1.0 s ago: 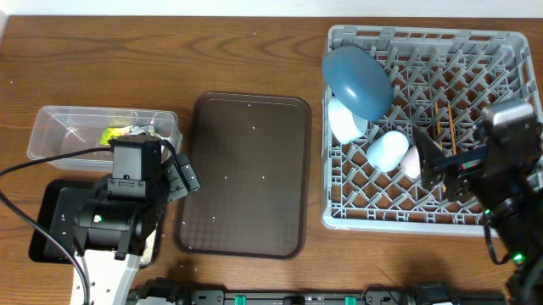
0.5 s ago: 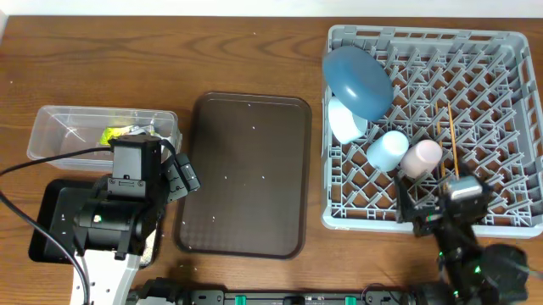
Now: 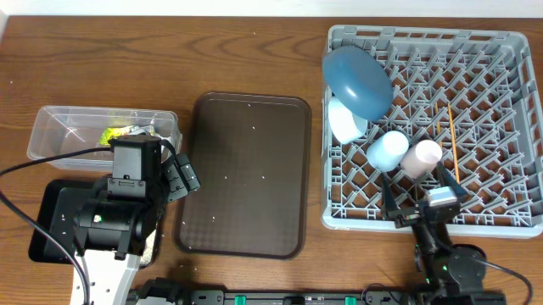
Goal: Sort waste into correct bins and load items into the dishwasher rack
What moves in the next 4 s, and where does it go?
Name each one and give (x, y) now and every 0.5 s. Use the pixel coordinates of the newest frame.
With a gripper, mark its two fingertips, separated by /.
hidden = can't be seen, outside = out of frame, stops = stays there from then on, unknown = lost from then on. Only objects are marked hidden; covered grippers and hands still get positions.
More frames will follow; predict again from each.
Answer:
robot's left gripper: (145, 182)/(188, 165) (145, 182)/(188, 165) (145, 182)/(188, 165) (122, 177)/(168, 160) (119, 193)/(163, 178) (132, 186)/(172, 172) (131, 181)/(171, 168) stops

